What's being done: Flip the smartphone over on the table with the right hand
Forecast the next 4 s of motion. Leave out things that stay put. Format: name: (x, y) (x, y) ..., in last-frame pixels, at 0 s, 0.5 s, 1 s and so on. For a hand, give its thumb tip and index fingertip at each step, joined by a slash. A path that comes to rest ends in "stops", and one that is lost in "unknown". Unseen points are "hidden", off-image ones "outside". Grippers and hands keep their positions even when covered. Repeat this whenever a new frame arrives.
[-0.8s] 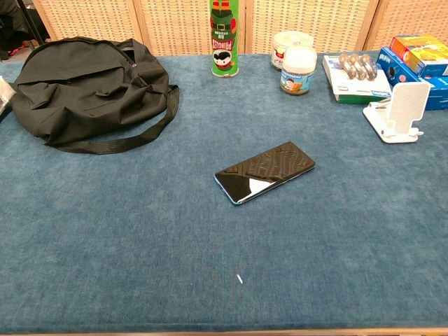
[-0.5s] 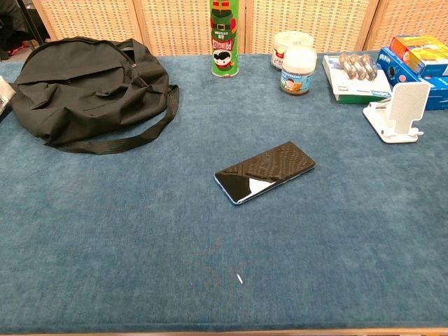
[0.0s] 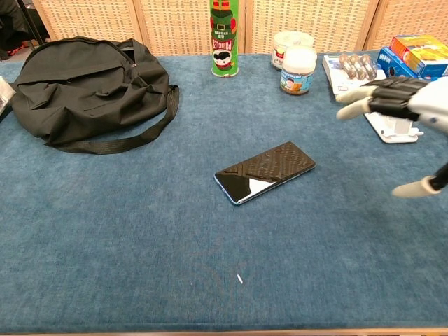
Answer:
light blue smartphone: (265, 172) (265, 172) (265, 172) (265, 172) (260, 167) (244, 153) (227, 161) (223, 163) (223, 163)
right robot hand: (394, 192)/(338, 116) (331, 194)/(292, 155) (315, 188)/(282, 153) (299, 187)/(271, 158) (286, 174)/(261, 156) (263, 143)/(244, 147) (242, 151)/(208, 109) (265, 135)/(227, 72) (399, 145)/(360, 67)

